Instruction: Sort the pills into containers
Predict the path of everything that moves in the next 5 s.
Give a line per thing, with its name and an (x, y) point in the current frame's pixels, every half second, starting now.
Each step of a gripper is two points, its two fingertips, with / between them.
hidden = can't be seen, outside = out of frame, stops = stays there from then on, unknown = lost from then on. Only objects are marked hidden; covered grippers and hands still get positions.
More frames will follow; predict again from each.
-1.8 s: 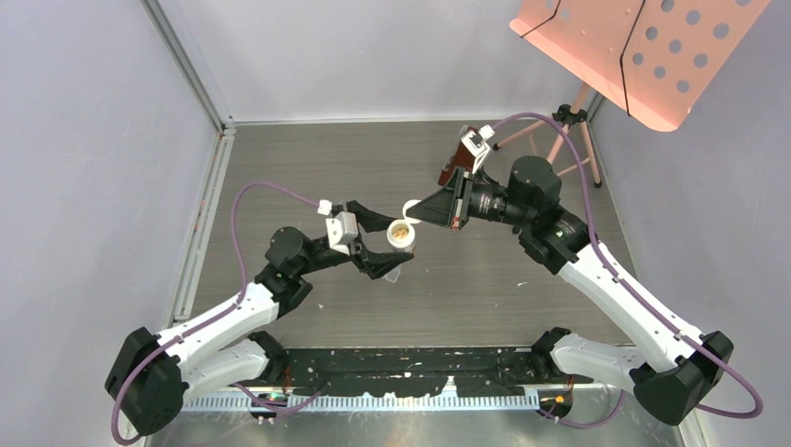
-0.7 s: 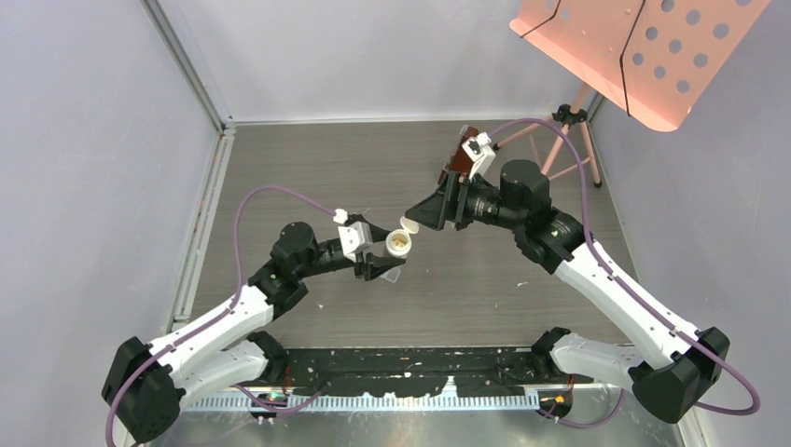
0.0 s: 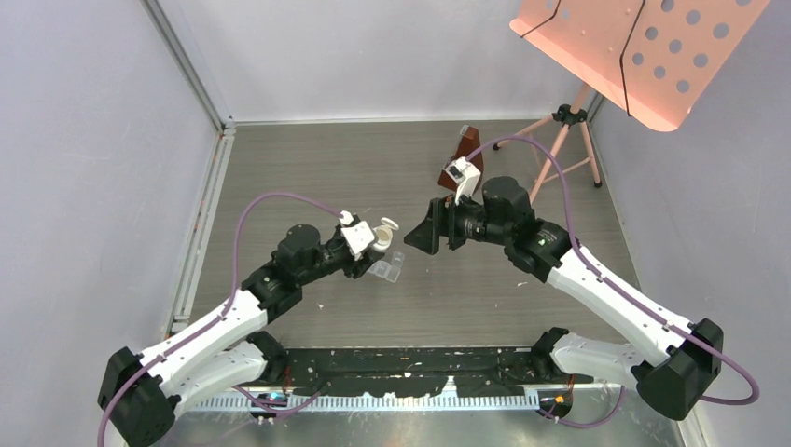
robot's left gripper: (372, 234)/(383, 252) (372, 242)/(382, 259) (375, 236)/(381, 255) (373, 237)/(377, 256) (374, 234)/(378, 252) (374, 235)/(378, 253) (372, 241)/(375, 259) (374, 238)/(375, 255) (380, 239)/(383, 257) (384, 235)/(394, 255) (382, 219)/(398, 231)
robot's right gripper: (405, 238)/(426, 229) (394, 245)/(416, 233) (395, 237)/(413, 230) (396, 238)/(414, 232) (392, 242)/(414, 232) (396, 248)/(416, 238) (402, 250)/(418, 244) (399, 258)/(416, 248) (403, 260)/(422, 246) (412, 248)/(432, 235) (424, 241)/(443, 230)

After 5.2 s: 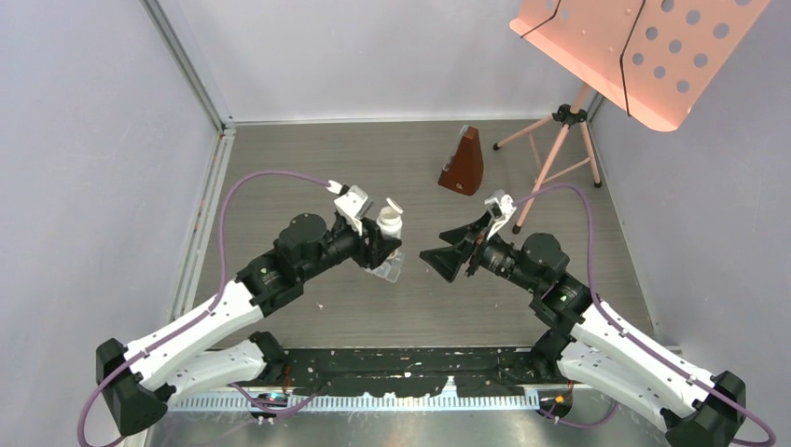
pill bottle with white flip cap: (388, 226) (395, 238) (398, 238) (399, 239) (400, 241) (408, 239) (411, 244) (408, 235) (402, 216) (393, 217) (389, 227)
robot's left gripper: (385, 227)/(400, 240) (394, 238)/(404, 257) (395, 241)/(403, 261) (392, 237)/(402, 257) (385, 224)/(405, 260) (405, 231)/(412, 269) (418, 243)/(412, 276) (418, 249)/(413, 271) (401, 216)/(410, 235) (390, 219)/(401, 238) (384, 215)/(403, 251)
robot's right gripper: (422, 252)/(440, 233) (401, 246)/(420, 225) (388, 238)/(405, 222) (387, 242)/(399, 230) (390, 246)/(403, 232) (405, 240)/(414, 222) (406, 252)/(408, 230) (408, 254)/(407, 230) (398, 232)/(416, 211) (386, 220)/(406, 210) (381, 226)/(395, 215)

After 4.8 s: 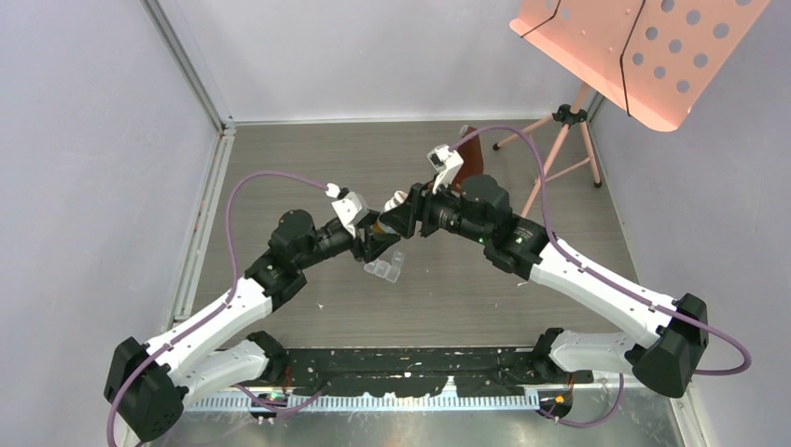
pill bottle with white flip cap: (389, 216) (389, 241) (390, 242) (391, 242) (390, 242) (386, 247) (384, 251) (376, 247) (359, 234) (337, 220) (315, 219)
robot's left gripper: (389, 217)/(400, 235) (390, 226)/(403, 265) (396, 238)/(403, 270) (399, 241)/(404, 271) (399, 244)/(402, 265) (395, 252)/(398, 272) (392, 252)/(395, 274) (388, 248)/(393, 270) (357, 230)/(372, 244) (338, 227)/(356, 236) (313, 227)/(333, 232)
robot's right gripper: (382, 216)/(398, 209) (383, 247)/(391, 229) (385, 254)/(390, 233) (384, 255)/(388, 234) (384, 254)/(392, 227) (398, 238)/(412, 216) (395, 227)/(410, 215) (395, 227)/(412, 217) (417, 224)/(437, 220) (389, 288)/(398, 287) (362, 279)/(374, 280)

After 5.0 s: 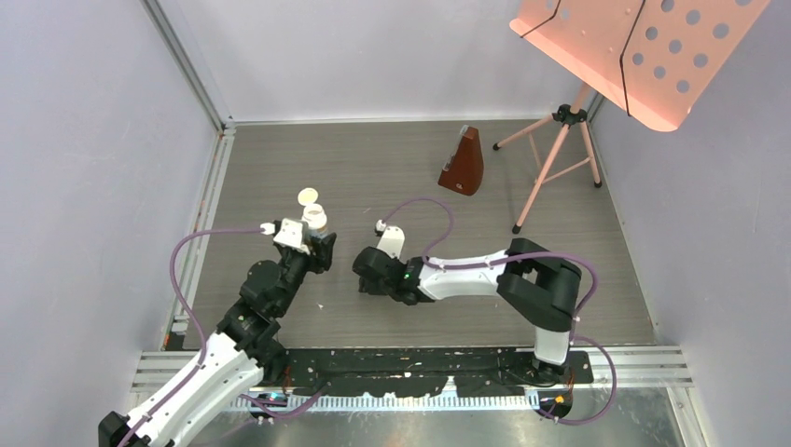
pill bottle with white flip cap: (314, 219) (310, 220) (309, 220) (343, 232) (372, 235) (383, 234) (383, 239) (382, 243) (388, 242) (386, 236) (386, 225)
robot's left gripper: (313, 227)/(333, 232) (307, 228)/(328, 233) (306, 229)/(327, 234) (328, 237)/(347, 244) (364, 242)/(378, 256) (374, 241)/(387, 255) (373, 248)/(386, 261) (372, 253)/(384, 267) (381, 248)/(391, 264) (384, 242)/(394, 259) (370, 216)/(395, 246)
robot's right gripper: (362, 279)/(374, 279) (368, 266)/(382, 269) (391, 248)/(404, 252) (435, 254)/(448, 256) (458, 231)/(467, 233) (442, 234)/(450, 235) (426, 244)/(432, 245) (434, 238)/(450, 239) (401, 228)/(416, 215) (395, 216)/(396, 215) (391, 200)/(392, 199)

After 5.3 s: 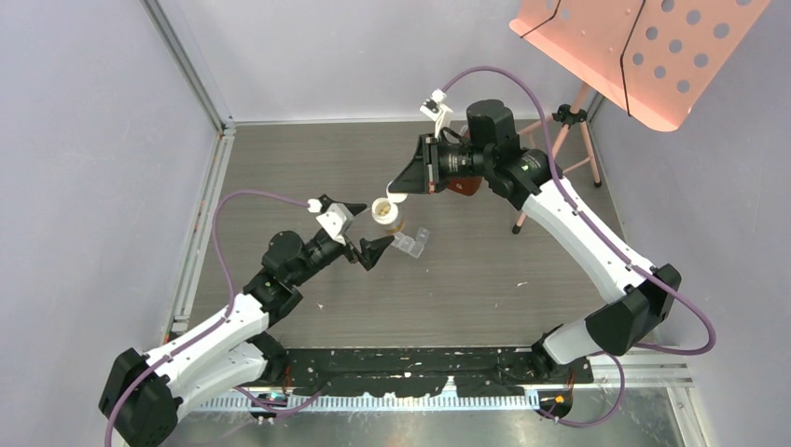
pill bottle with white flip cap: (388, 215) (378, 203) (374, 195) (376, 194) (372, 194) (372, 202) (374, 209) (379, 214) (382, 217) (385, 223) (388, 235)
robot's left gripper: (366, 205)/(393, 235) (364, 176)/(392, 212) (377, 179)/(391, 202) (378, 181)/(391, 212) (382, 188)/(389, 208) (378, 196)/(387, 217) (370, 212)/(382, 228) (372, 220)/(385, 234) (376, 220)/(388, 234) (379, 228)/(390, 242) (379, 245)/(391, 259)
robot's right gripper: (390, 189)/(391, 189) (385, 172)/(386, 172) (381, 166)/(381, 166) (379, 165)/(379, 165) (377, 167)/(377, 167) (385, 171)/(395, 175) (402, 193)/(419, 194) (407, 217)/(416, 216) (395, 206)/(403, 205) (407, 206)/(416, 205) (439, 224)/(449, 224)

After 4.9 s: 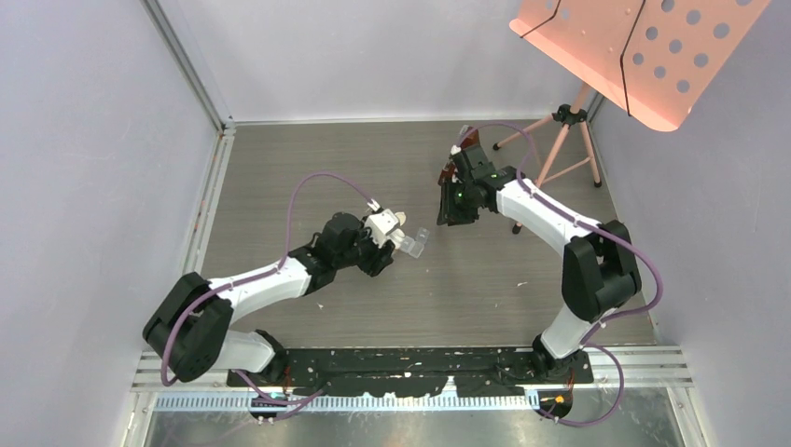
robot's right gripper: (439, 222)/(449, 223) (435, 233)/(444, 234) (422, 247)/(431, 247) (425, 251)/(432, 252) (445, 254)/(453, 255) (449, 253)/(457, 255) (448, 253)/(456, 255) (444, 251)/(452, 254) stops

